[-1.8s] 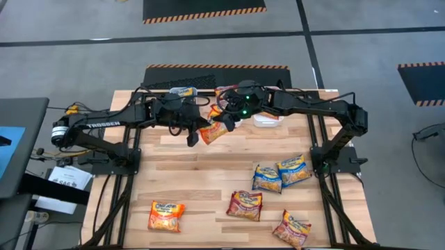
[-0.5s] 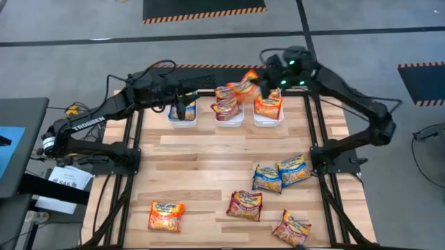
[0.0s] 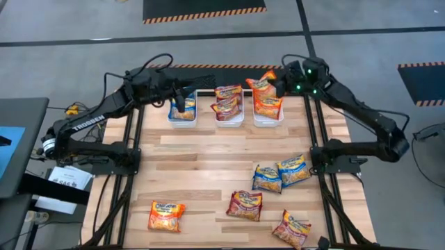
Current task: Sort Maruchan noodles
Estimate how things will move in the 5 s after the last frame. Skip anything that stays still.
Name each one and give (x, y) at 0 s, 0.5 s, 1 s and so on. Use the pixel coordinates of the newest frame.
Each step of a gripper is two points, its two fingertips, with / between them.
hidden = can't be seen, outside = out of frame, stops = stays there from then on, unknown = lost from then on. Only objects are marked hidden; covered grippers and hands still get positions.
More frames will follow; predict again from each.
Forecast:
orange noodle packet: (263, 86) (265, 99) (265, 103) (264, 109) (265, 110) stops
robot's right gripper: (267, 80)/(267, 80) (268, 91)/(268, 91) (268, 98)/(269, 98) (265, 102)/(266, 102) (266, 99)/(270, 98) (269, 102)/(272, 99) (268, 114)/(272, 112) (264, 119)/(269, 117) (265, 116)/(270, 114) (266, 108)/(271, 106) (265, 104)/(269, 103)

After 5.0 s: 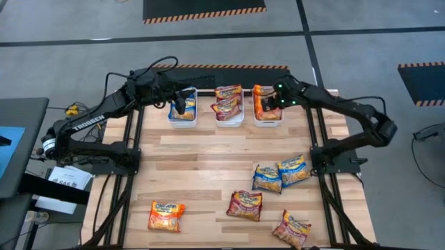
robot's left gripper: (191, 84)/(194, 89) (182, 90)/(185, 95) (185, 114)/(186, 119) (185, 126)/(185, 131) (184, 132)/(183, 138) stops
robot's right gripper: (265, 104)/(269, 103) (258, 105)/(261, 104) (258, 139)/(260, 137) (279, 178)/(285, 175) (298, 205)/(306, 200) (295, 220)/(303, 214) (291, 225)/(298, 218) (290, 229)/(294, 226) (293, 226)/(293, 226) (291, 210)/(291, 210) (287, 191)/(287, 191)

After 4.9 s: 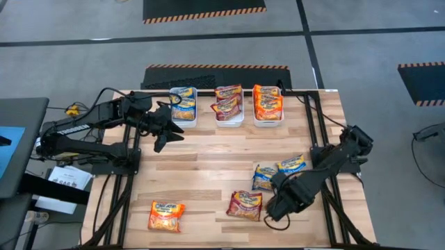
maroon noodle packet: hidden hidden (241, 135) (228, 103) (225, 102) (227, 107) stops
robot's left gripper: (184, 132)/(184, 138) (184, 132)/(184, 138) (184, 130)/(184, 135) (184, 130)/(184, 135) (183, 126)/(185, 131) (183, 125)/(185, 130) (183, 124)/(185, 130) (183, 124)/(185, 130) (183, 124)/(185, 129) (183, 122)/(185, 127) (182, 121)/(185, 126)
robot's right gripper: (289, 195)/(289, 195) (270, 168)/(270, 168) (246, 132)/(246, 132) (232, 94)/(232, 94) (230, 97)/(230, 97) (230, 104)/(230, 104) (230, 108)/(231, 108) (227, 111)/(227, 110) (227, 110)/(230, 104) (226, 110)/(229, 105) (225, 117)/(229, 112)

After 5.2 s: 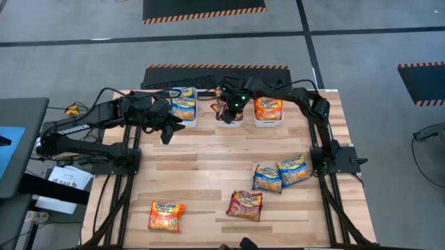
blue noodle packet: (268, 179) (268, 179) (268, 179) (268, 179) (268, 179) (268, 179) (268, 179) (268, 179) (269, 179) (266, 176) (252, 160)
robot's right gripper: (226, 119)/(230, 115) (223, 114)/(227, 109) (222, 113)/(226, 108) (226, 108)/(230, 103) (248, 125)/(252, 120) (266, 154)/(270, 145) (271, 166)/(276, 159) (271, 172)/(275, 165) (272, 178)/(276, 171) (272, 174)/(272, 174) (256, 159)/(256, 159)

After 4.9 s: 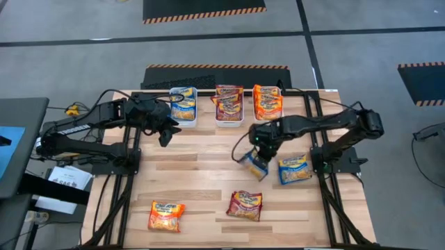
blue noodle packet: (255, 164) (241, 142) (236, 124) (234, 123) (233, 126) (234, 128) (231, 131) (230, 134) (231, 132) (230, 129) (220, 108)
robot's left gripper: (179, 124)/(181, 130) (180, 123)/(183, 128) (200, 114)/(203, 119) (215, 111)/(217, 116) (226, 117)/(226, 121) (228, 124)/(228, 128) (228, 124)/(227, 128) (228, 126)/(228, 129) (229, 125)/(229, 127) (227, 122)/(227, 123) (216, 104)/(216, 105)
robot's right gripper: (259, 162)/(259, 162) (247, 141)/(247, 141) (242, 122)/(242, 122) (241, 120)/(241, 120) (239, 125)/(239, 125) (237, 125)/(237, 125) (233, 126)/(233, 126) (232, 126)/(232, 126) (232, 126)/(232, 125) (234, 119)/(234, 114) (240, 92)/(241, 86)

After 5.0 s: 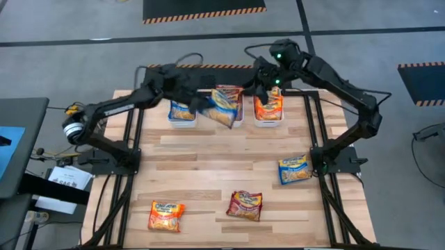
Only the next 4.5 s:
blue noodle packet: (220, 108) (190, 96) (172, 99) (178, 106) (182, 107) (184, 108) (186, 110) stops
robot's left gripper: (216, 104)/(216, 105) (184, 93)/(185, 95) (166, 98)/(169, 99) (170, 105)/(173, 106) (176, 105)/(179, 107) (180, 106)/(183, 107) (180, 113)/(186, 114) (180, 111)/(185, 112) (175, 106)/(178, 107) (171, 92)/(175, 95)
robot's right gripper: (240, 92)/(241, 86) (244, 85)/(245, 79) (244, 85)/(245, 79) (244, 85)/(245, 79) (244, 85)/(245, 79) (244, 85)/(245, 80) (244, 85)/(245, 80) (244, 85)/(245, 80) (244, 85)/(245, 80) (241, 80)/(243, 75)

